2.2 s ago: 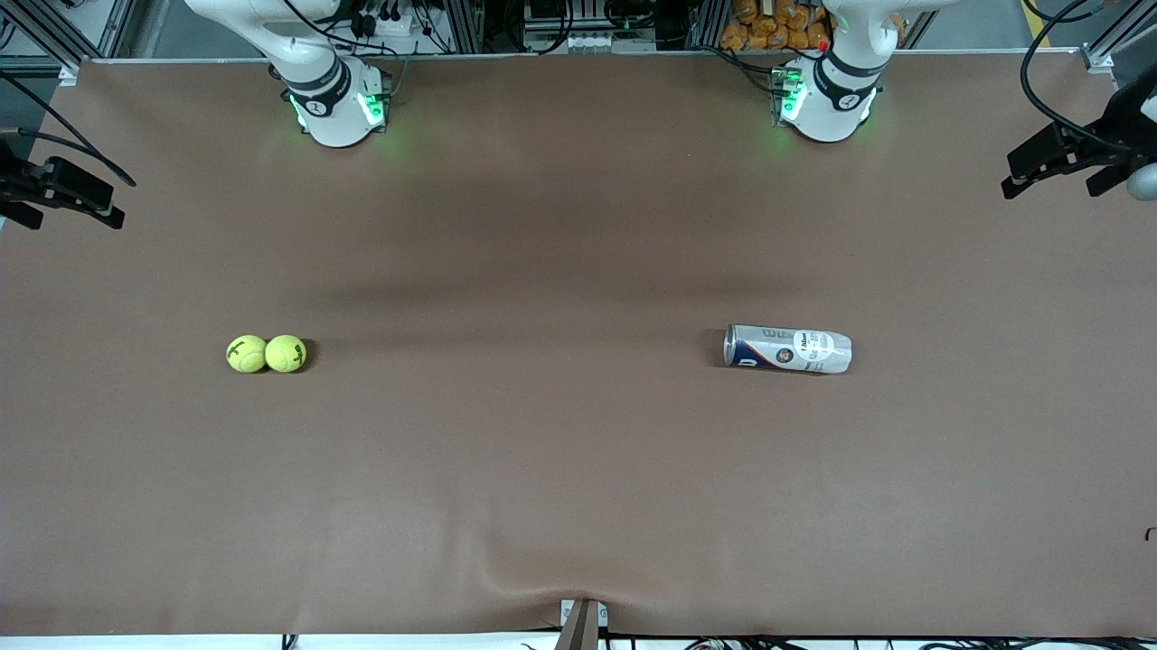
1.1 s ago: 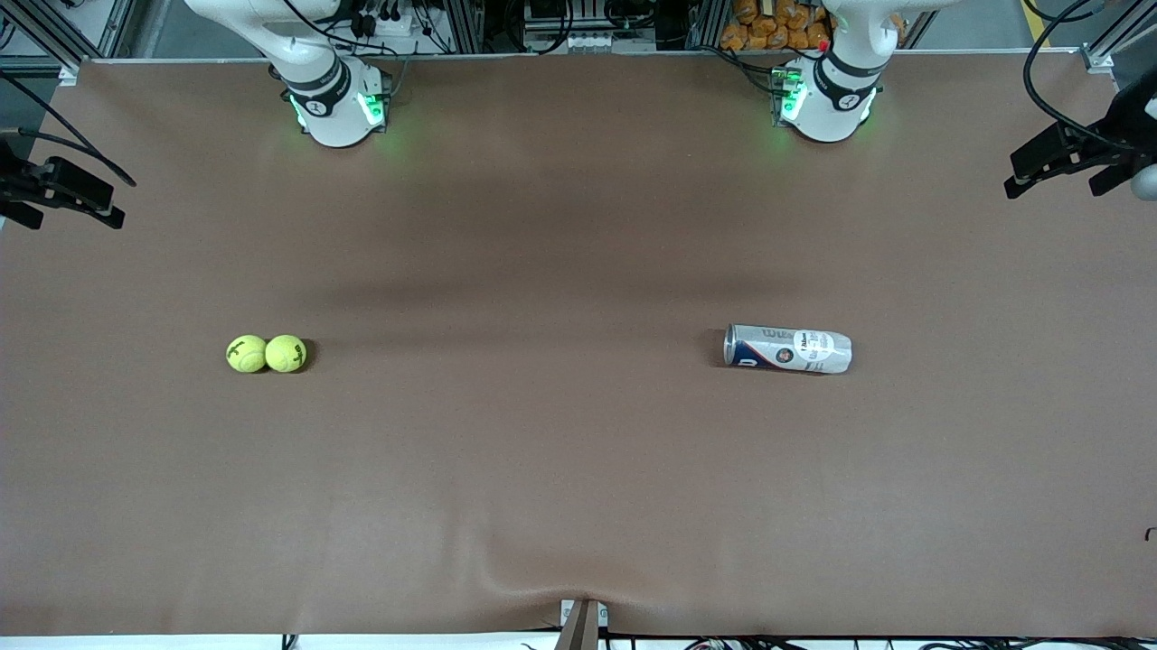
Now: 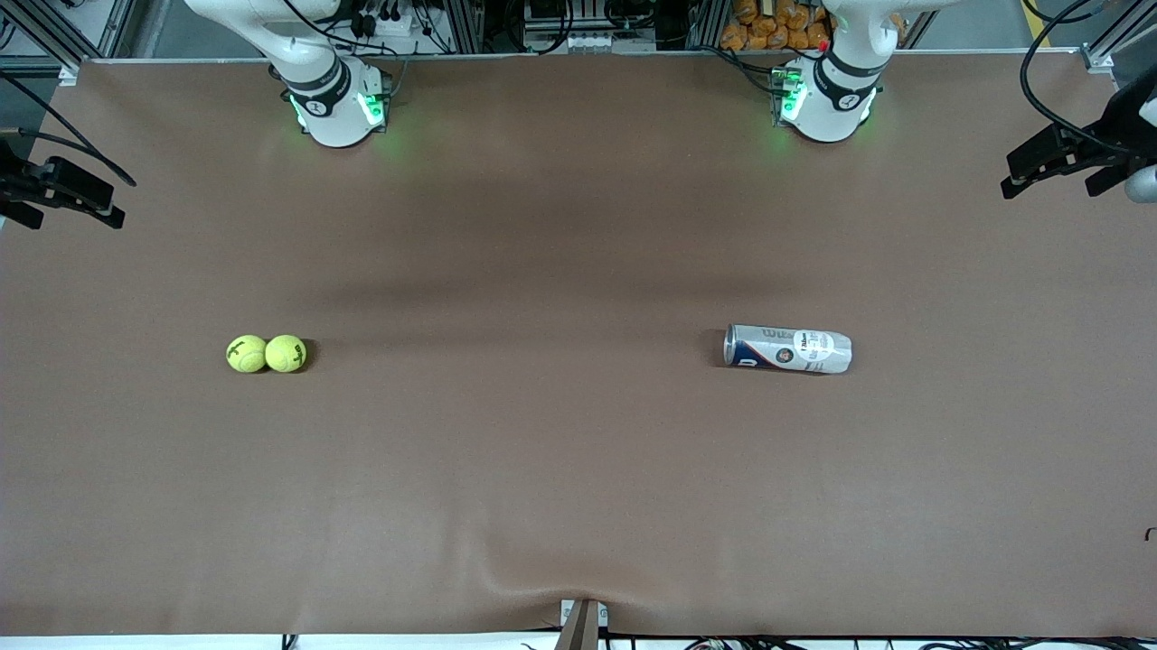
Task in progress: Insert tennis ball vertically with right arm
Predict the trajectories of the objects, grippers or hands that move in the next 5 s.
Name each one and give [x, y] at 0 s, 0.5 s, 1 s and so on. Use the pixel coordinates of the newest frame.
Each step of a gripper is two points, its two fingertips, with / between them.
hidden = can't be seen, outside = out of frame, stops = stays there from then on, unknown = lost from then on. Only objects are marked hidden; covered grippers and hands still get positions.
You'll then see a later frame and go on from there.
robot's left gripper: [1007, 193]/[1085, 190] [1006, 193]/[1084, 189] [1004, 193]/[1081, 189] [1003, 193]/[1081, 190] [995, 199]/[1071, 195] [956, 215]/[1029, 215] [875, 250]/[939, 257] [842, 264]/[899, 285] [820, 277]/[868, 309] [812, 296]/[843, 338] [819, 306]/[837, 352]

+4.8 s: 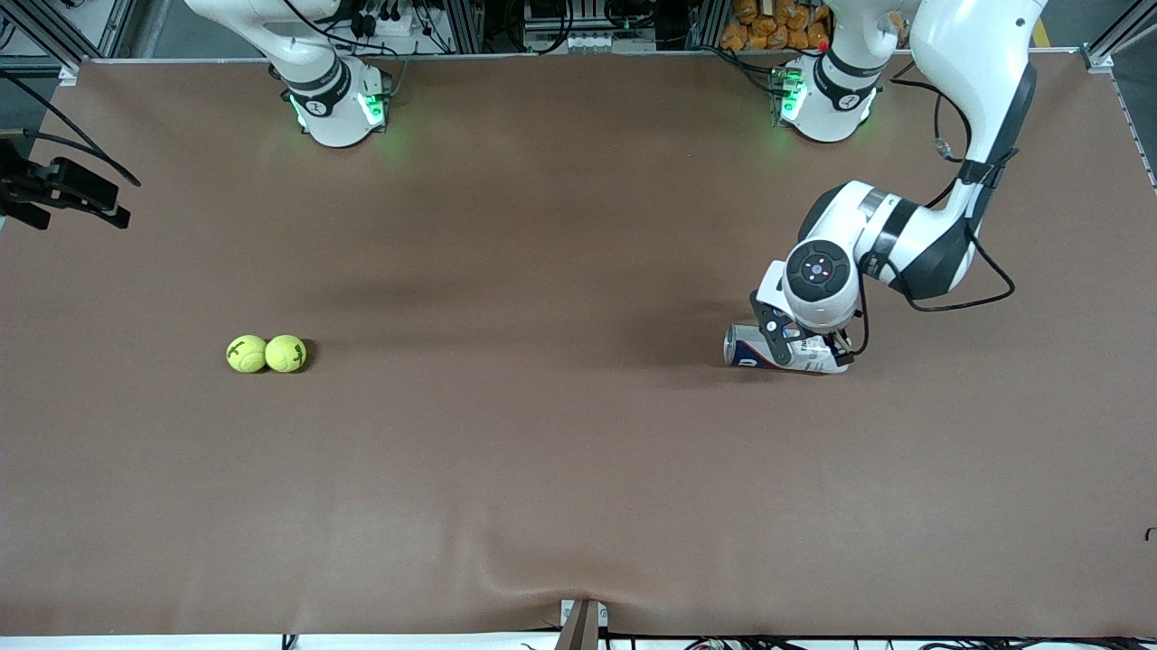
white and blue tennis ball can: [788, 348] [788, 348] [788, 348] [788, 348] [788, 348] [788, 348] [788, 349] [788, 350] [788, 350] [772, 348] [717, 340]
robot's left gripper: [817, 304]/[838, 350] [816, 314]/[827, 361] [815, 321]/[822, 367] [814, 323]/[818, 368] [815, 325]/[817, 370] [818, 329]/[819, 374] [816, 334]/[816, 375] [816, 337]/[816, 374] [816, 339]/[816, 373] [816, 340]/[816, 373] [795, 342]/[795, 376]

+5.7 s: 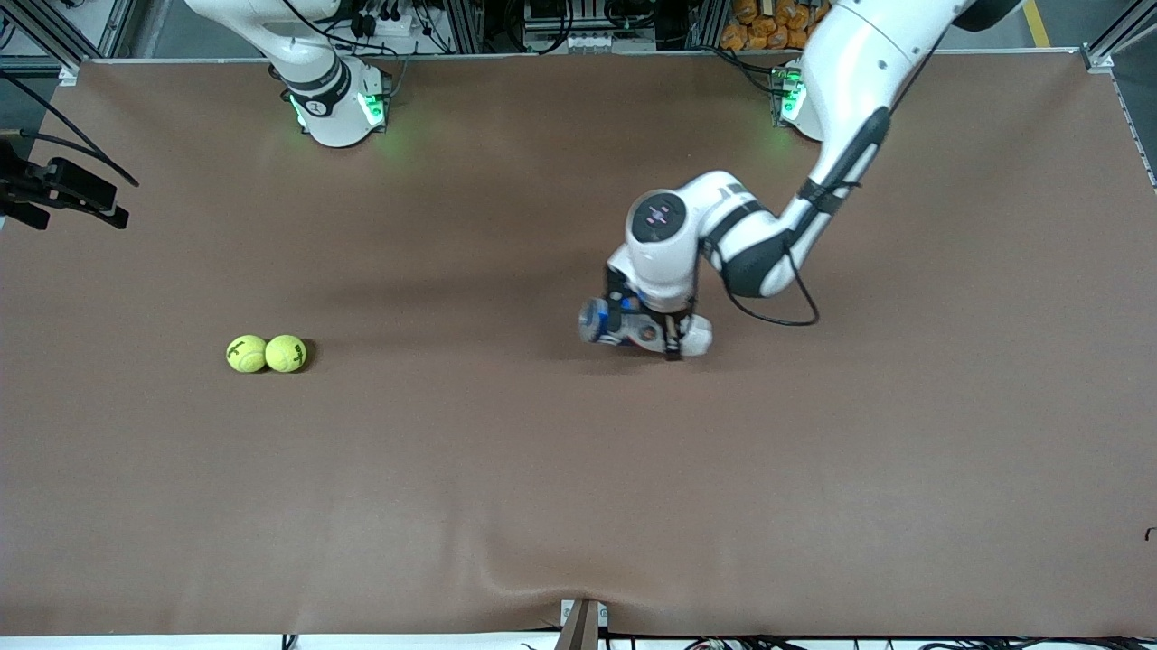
white and blue tennis ball can: [645, 329] [551, 320] [512, 319] [505, 318] [519, 325] [519, 325] [519, 325] [522, 323] [525, 322] stops
robot's left gripper: [672, 320]/[676, 354] [575, 313]/[583, 346] [524, 317]/[538, 349] [500, 318]/[515, 350] [511, 328]/[526, 360] [513, 328]/[528, 359] [513, 327]/[528, 358] [514, 324]/[531, 360] [518, 321]/[536, 361] [526, 327]/[542, 366] [526, 325]/[543, 366]
robot's right gripper: [50, 223]/[124, 221] [71, 244]/[141, 243] [114, 329]/[178, 331] [179, 353]/[222, 384] [229, 341]/[253, 386] [273, 332]/[293, 375] [273, 330]/[292, 372] [263, 336]/[279, 372] [268, 342]/[280, 369] [278, 342]/[292, 372] [292, 346]/[304, 371]

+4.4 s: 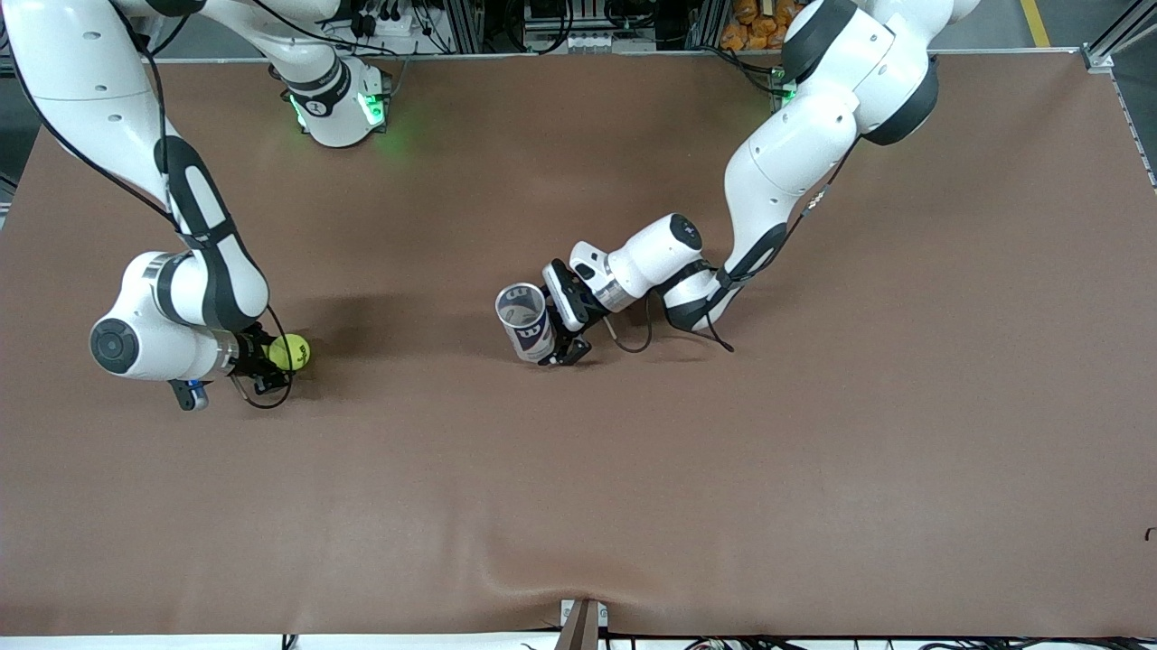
yellow tennis ball: [289, 352] [302, 353] [324, 355] [389, 347] [491, 320] [519, 306] [521, 320] [532, 342] stops
robot's right gripper: [274, 341]/[288, 372] [287, 346]/[299, 370] [303, 348]/[316, 375] [384, 344]/[394, 377] [484, 308]/[495, 341] [502, 297]/[514, 330] [495, 289]/[510, 339] [469, 303]/[485, 357] [332, 343]/[362, 390] [259, 360]/[295, 396] [226, 349]/[261, 383]

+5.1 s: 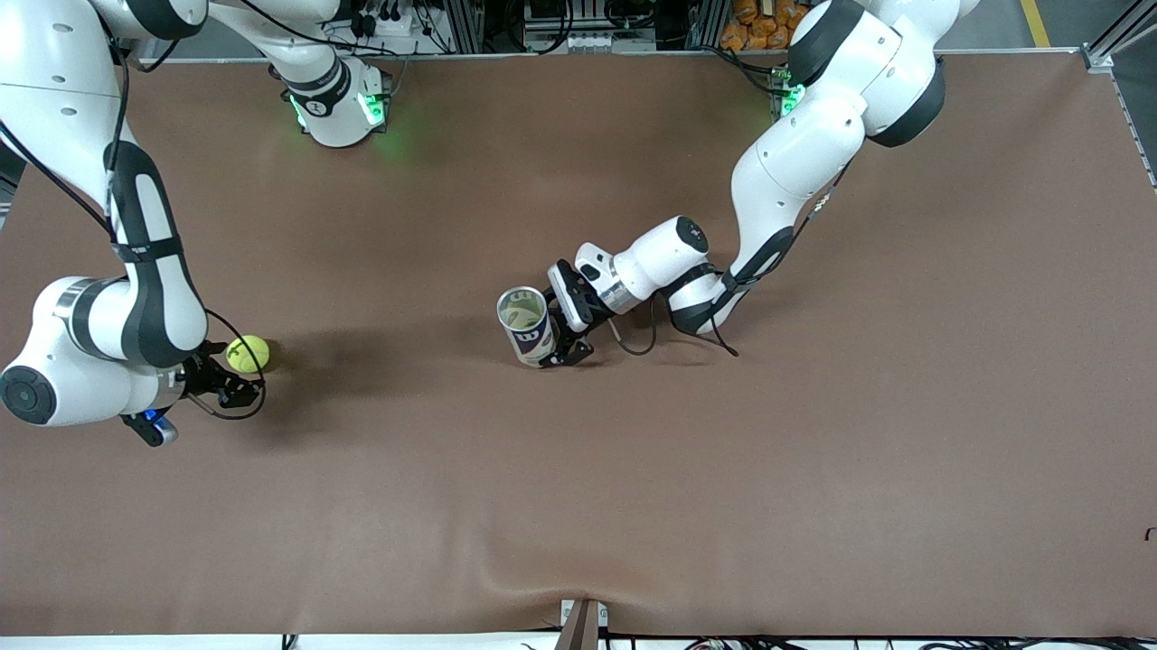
yellow tennis ball: [248, 354] [248, 354] [245, 349] [244, 347] [243, 361] [300, 364] [388, 358] [477, 351] [523, 312] [525, 307] [528, 325]
robot's right gripper: [224, 348]/[258, 382] [236, 342]/[269, 375] [231, 335]/[264, 367] [228, 328]/[260, 358] [229, 343]/[253, 365] [274, 368]/[294, 395] [375, 364]/[389, 399] [474, 336]/[484, 375] [521, 293]/[534, 330] [517, 285]/[531, 326] [491, 282]/[509, 338]

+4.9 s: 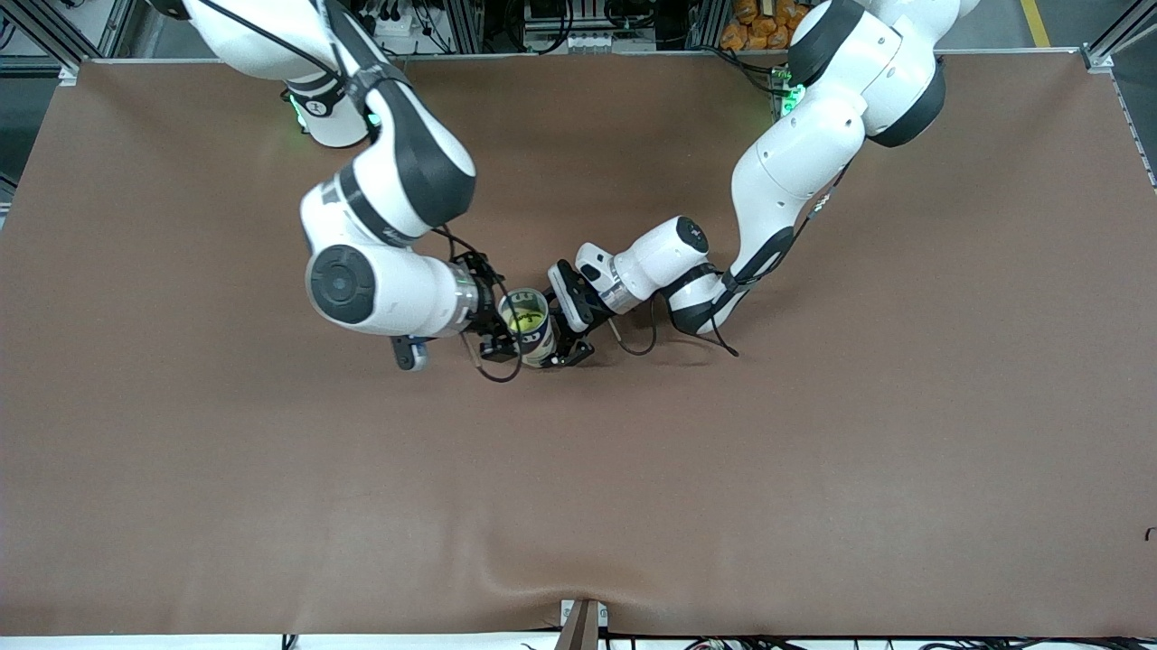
robot's left gripper: [526, 327]/[540, 363] [526, 326]/[541, 364] [526, 323]/[543, 364] [532, 318]/[548, 358] [549, 322]/[565, 362] [560, 324]/[578, 366] [582, 325]/[600, 368] [606, 352]/[630, 395] [613, 389]/[645, 429] [625, 415]/[664, 446] [644, 432]/[686, 453]
robot's right gripper: [500, 281]/[518, 336] [382, 323]/[399, 384] [282, 358]/[312, 408] [195, 360]/[254, 379] [80, 281]/[154, 290] [87, 236]/[157, 241] [56, 218]/[133, 223] stops

